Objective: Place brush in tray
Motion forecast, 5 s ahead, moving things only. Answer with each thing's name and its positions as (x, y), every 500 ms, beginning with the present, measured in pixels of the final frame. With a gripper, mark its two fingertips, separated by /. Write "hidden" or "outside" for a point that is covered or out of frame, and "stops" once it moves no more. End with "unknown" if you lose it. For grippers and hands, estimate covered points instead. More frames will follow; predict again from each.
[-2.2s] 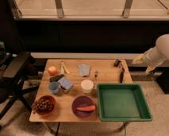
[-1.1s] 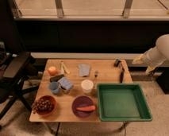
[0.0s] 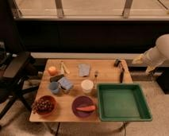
robot's right gripper: (148, 72)/(134, 63) (140, 73)/(127, 65) (129, 76)/(116, 70) (130, 76)/(117, 70) (127, 78)/(115, 72) (128, 78)/(116, 72) (128, 78)/(116, 72) (130, 75)/(118, 69) (131, 72)/(119, 67) (131, 74)/(120, 68) (131, 77)/(120, 71)

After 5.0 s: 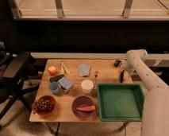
black-handled brush: (120, 71) (120, 71) (120, 71) (120, 70) (118, 68) (113, 64) (114, 66) (115, 68) (114, 69) (114, 76) (116, 84)
robot's right gripper: (131, 77)/(120, 71) (130, 79)/(119, 73) (129, 79)/(119, 73) (124, 77)/(122, 76) (121, 73)/(120, 73) (116, 67)/(115, 67) (118, 69)/(117, 69) (120, 73)/(119, 72) (120, 73)/(119, 72) (120, 81)/(119, 81) (124, 92)/(123, 92)

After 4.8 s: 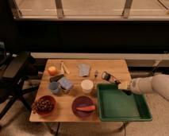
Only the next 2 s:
black-handled brush: (116, 83) (117, 87) (117, 89) (118, 91) (119, 93)
robot's right gripper: (123, 88)/(122, 88) (124, 93)/(123, 93) (124, 94)/(123, 94) (127, 97)/(122, 96) (132, 99)/(119, 96)

